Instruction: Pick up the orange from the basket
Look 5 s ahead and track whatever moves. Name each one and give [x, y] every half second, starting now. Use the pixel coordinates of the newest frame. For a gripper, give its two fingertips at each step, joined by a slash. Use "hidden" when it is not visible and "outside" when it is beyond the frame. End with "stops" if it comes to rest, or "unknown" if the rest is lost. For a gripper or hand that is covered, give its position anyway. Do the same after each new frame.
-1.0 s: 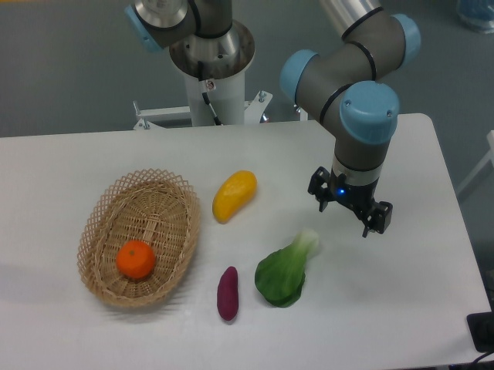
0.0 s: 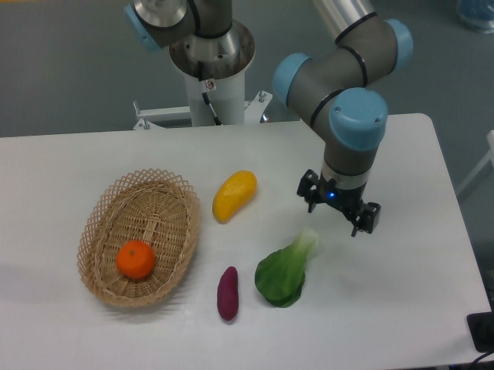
orange: [136, 260] [136, 260] [136, 260] [136, 260] [136, 260] [136, 262] [136, 265] [141, 268] [177, 270] [236, 257] [277, 249]
gripper: [355, 232]/[316, 209] [318, 241]/[273, 229] [270, 251]/[225, 242] [209, 259]/[165, 249] [166, 265]/[124, 253] [157, 263]/[116, 251] [154, 266]/[124, 257] [151, 270]/[130, 265] [186, 273]/[164, 268] [253, 260]/[233, 254] [295, 248]/[277, 238]

